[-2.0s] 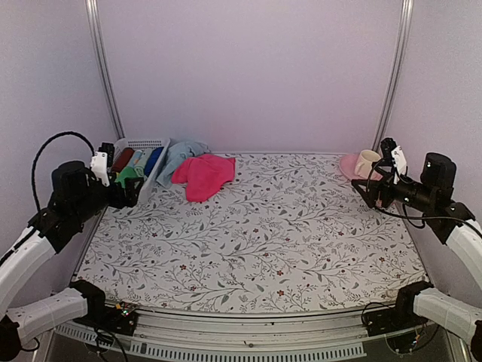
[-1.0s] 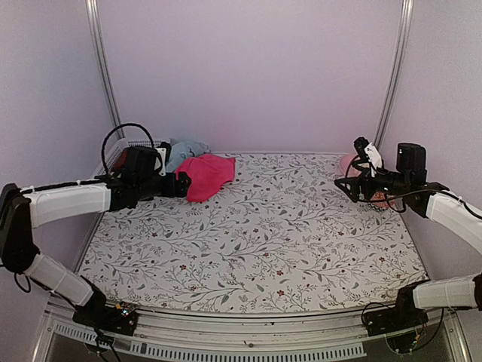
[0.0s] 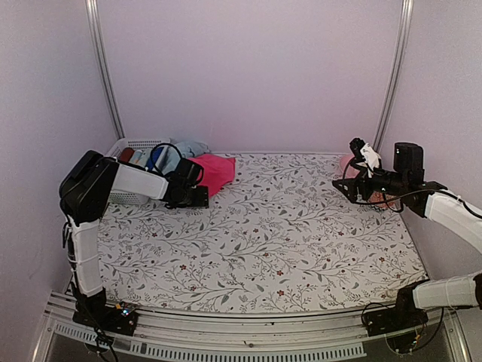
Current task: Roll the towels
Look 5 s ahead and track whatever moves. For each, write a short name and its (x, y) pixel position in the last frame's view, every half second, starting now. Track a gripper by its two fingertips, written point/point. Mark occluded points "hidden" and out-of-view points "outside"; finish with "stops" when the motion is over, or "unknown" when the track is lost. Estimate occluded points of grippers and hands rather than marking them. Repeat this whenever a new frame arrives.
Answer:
pink towel: (204, 176) (205, 177) (216, 185) (247, 212) (260, 220) (260, 220) (260, 220) (261, 219) (256, 209) (260, 215) (266, 223)
robot's left gripper: (187, 199)/(206, 198) (194, 199)/(198, 199) (226, 209)/(226, 209) (293, 224)/(294, 225) (248, 199)/(272, 206) (210, 201)/(232, 202) (214, 209)/(232, 211) (225, 208)/(225, 208) (239, 167)/(240, 167) (253, 158)/(253, 158) (272, 207)/(272, 207)
robot's right gripper: (333, 183)/(349, 164) (332, 183)/(349, 164) (329, 190)/(342, 167) (328, 192)/(342, 168) (328, 188)/(344, 167) (328, 193)/(341, 171) (326, 197)/(338, 174) (314, 213)/(320, 187) (278, 238)/(281, 206) (294, 215)/(292, 173) (302, 225)/(290, 184)

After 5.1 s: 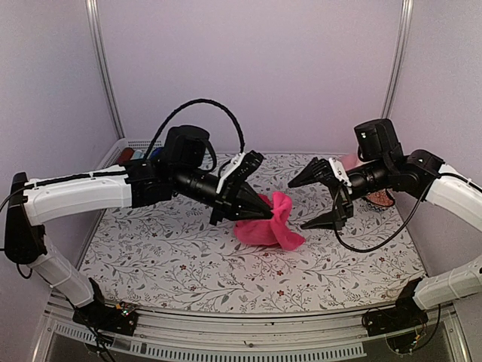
pink towel: (267, 225) (267, 232) (267, 237) (267, 239) (267, 241) (268, 242) (287, 231) (330, 207) (330, 211) stops
robot's left gripper: (272, 215)/(272, 215) (275, 223)/(275, 223) (279, 233)/(279, 233) (281, 236)/(281, 236) (280, 236)/(280, 236) (280, 235)/(280, 235) (261, 204)/(266, 243) (259, 195)/(268, 224) (262, 194)/(271, 217) (260, 213)/(264, 226) (262, 208)/(266, 217)
robot's right gripper: (301, 227)/(289, 187) (297, 235)/(285, 207) (292, 228)/(283, 211) (292, 233)/(285, 223) (293, 230)/(288, 219) (290, 225)/(290, 225) (311, 180)/(311, 180) (370, 145)/(370, 145) (374, 157)/(374, 157) stops

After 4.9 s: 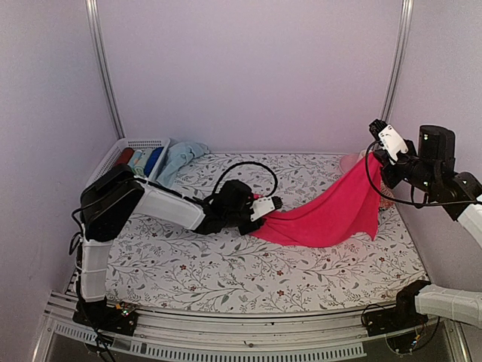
pink towel: (329, 213) (328, 213) (309, 205) (308, 231) (312, 231) (309, 234) (307, 236) stops
robot's left gripper: (261, 209)/(265, 220) (265, 214)/(265, 214) (241, 168)/(241, 168) (265, 210)/(265, 210) (250, 204)/(260, 221) (243, 206)/(255, 230) (250, 236)/(256, 257) (254, 239)/(257, 252) (254, 244)/(256, 254) (249, 244)/(249, 244) (229, 234)/(232, 239)
robot's right gripper: (375, 153)/(375, 153) (374, 155)/(374, 155) (369, 155)/(369, 155) (374, 148)/(374, 148) (378, 154)/(378, 154) (373, 162)/(373, 162) (370, 167)/(370, 167) (368, 167)/(368, 167) stops

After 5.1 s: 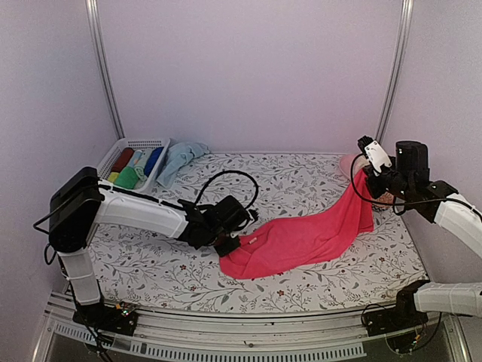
robot's left gripper: (228, 233)/(231, 238) (212, 223)/(226, 238) (191, 219)/(214, 232) (190, 221)/(215, 234) (201, 217)/(222, 237) (220, 217)/(232, 242) (219, 216)/(229, 241) (217, 214)/(226, 236) (217, 213)/(225, 233) (212, 205)/(224, 230) (211, 206)/(224, 232)

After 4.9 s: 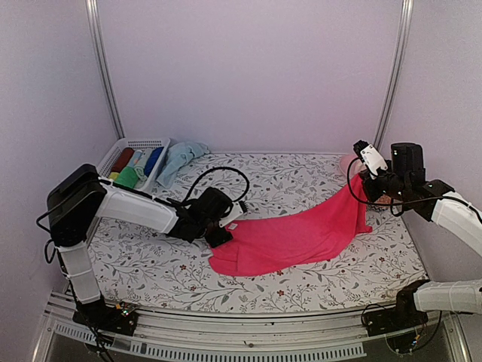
robot's left gripper: (212, 206)/(225, 232) (211, 209)/(221, 231) (208, 198)/(221, 225) (213, 210)/(222, 236) (217, 212)/(222, 229) (216, 214)/(221, 230) (215, 218)/(219, 230) (217, 218)/(219, 224) (216, 219)/(220, 226) (214, 210)/(220, 222) (212, 217)/(218, 229)

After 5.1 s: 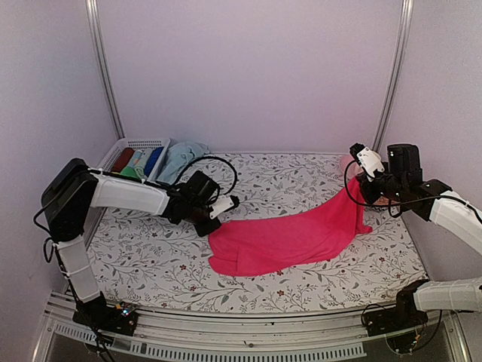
pink towel: (295, 237) (295, 237) (293, 235) (277, 215) (278, 190) (267, 217) (262, 222) (259, 206) (260, 207) (258, 220) (257, 221)
robot's left gripper: (212, 217)/(217, 227) (214, 220)/(217, 226) (216, 223)/(216, 223) (197, 165)/(197, 165) (167, 158)/(167, 158) (166, 171)/(166, 171) (179, 180)/(179, 180) (183, 170)/(183, 170) (184, 171)/(184, 171) (178, 193)/(178, 193) (172, 187)/(172, 187)
robot's right gripper: (357, 177)/(357, 177) (357, 177)/(357, 177) (357, 177)/(357, 177) (358, 158)/(358, 158) (393, 148)/(393, 148) (350, 180)/(350, 180) (337, 169)/(337, 169) (338, 164)/(339, 164) (343, 159)/(344, 159) (344, 192)/(344, 192) (347, 205)/(347, 204)

